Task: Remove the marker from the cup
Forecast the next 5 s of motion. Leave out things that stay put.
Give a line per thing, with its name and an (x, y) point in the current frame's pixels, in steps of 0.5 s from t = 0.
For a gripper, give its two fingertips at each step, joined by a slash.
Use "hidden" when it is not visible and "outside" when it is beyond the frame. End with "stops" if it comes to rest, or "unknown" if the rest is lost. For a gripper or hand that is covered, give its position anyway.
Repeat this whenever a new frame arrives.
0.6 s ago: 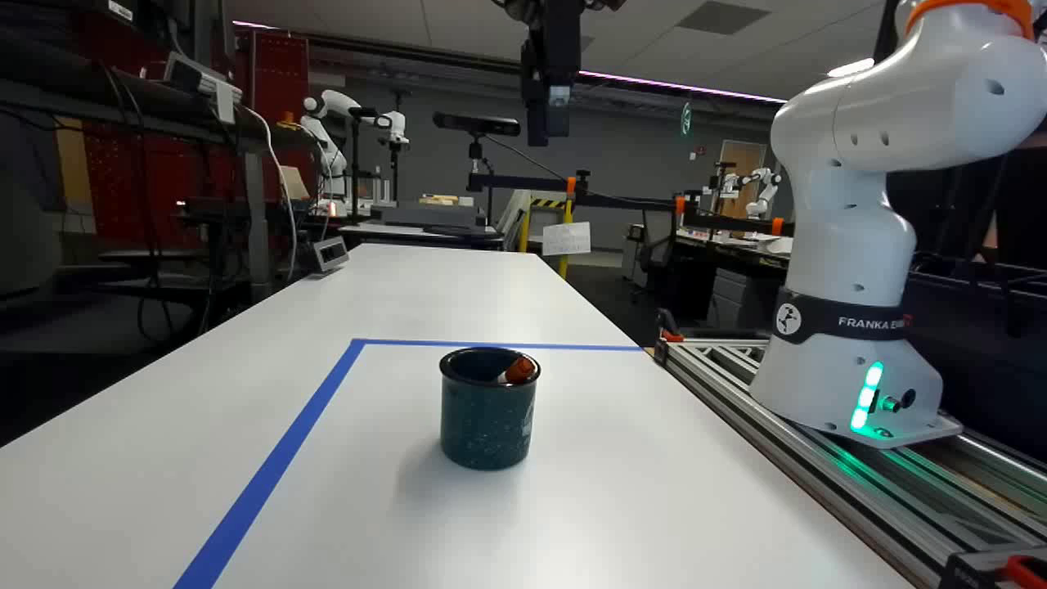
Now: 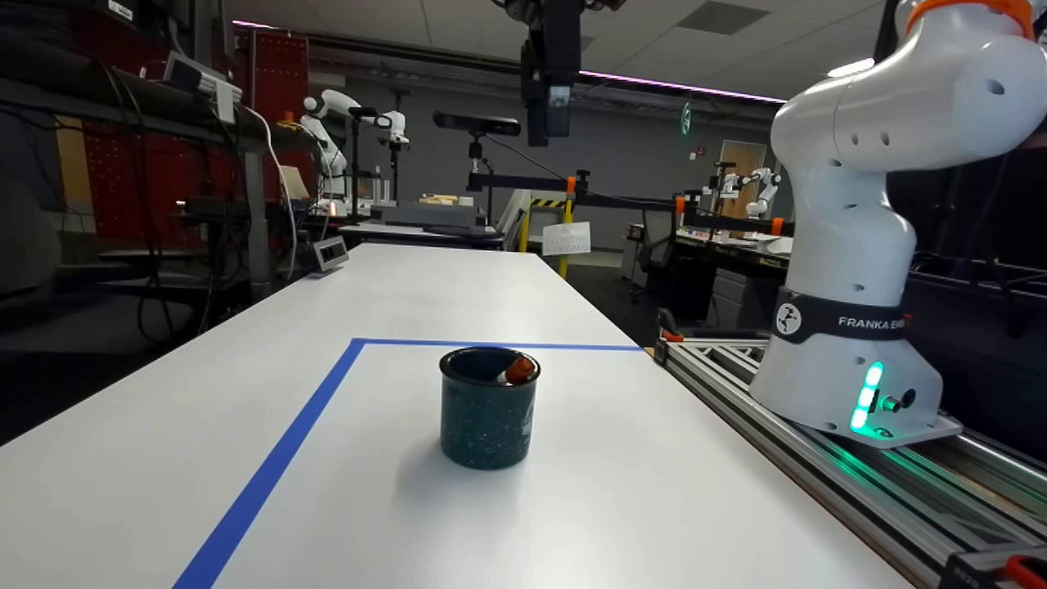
gripper: (537, 148)/(555, 141) (540, 169)/(551, 160) (532, 238)/(514, 218) (532, 254)/(511, 237) (539, 277)/(516, 267) (529, 292)/(495, 280) (518, 315)/(490, 309) (524, 340)/(500, 338) (525, 352)/(504, 352) (522, 357)/(501, 358) (518, 366)/(498, 368)

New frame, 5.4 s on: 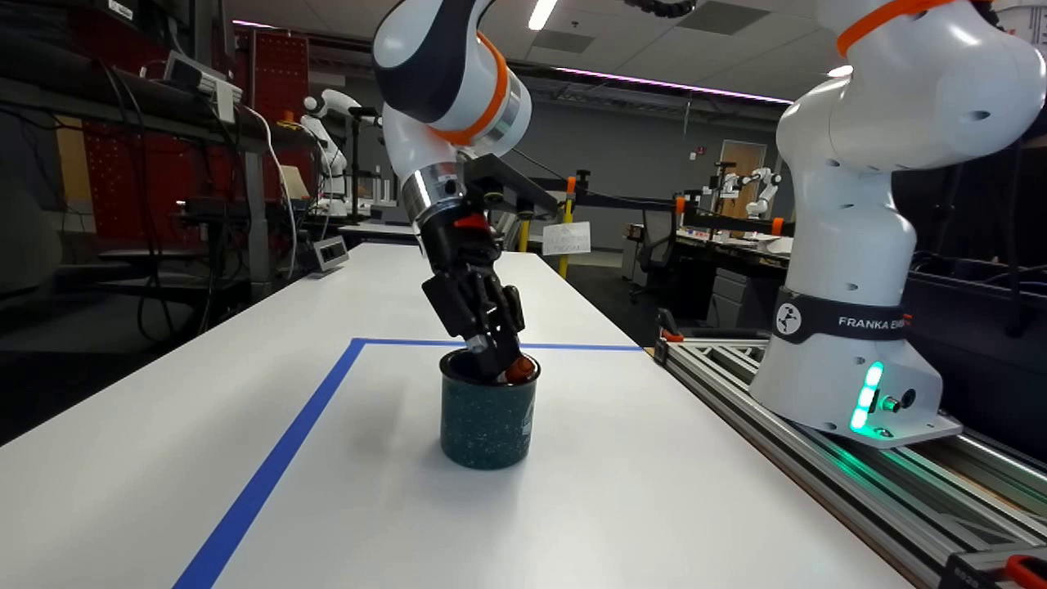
orange-capped marker: (491, 398) (489, 398) (485, 359) (481, 318) (481, 289) (496, 301) (511, 328) (521, 361) (527, 374) (533, 385) (538, 396)
gripper: (519, 372)/(498, 375) (513, 380)/(502, 382) (515, 371)/(505, 373) (514, 313)/(505, 311) (503, 277)/(493, 274) (517, 293)/(507, 292) (530, 322)/(520, 323) (538, 354)/(528, 356) (550, 382)/(542, 385) (546, 378)/(533, 382) (549, 333)/(513, 339)

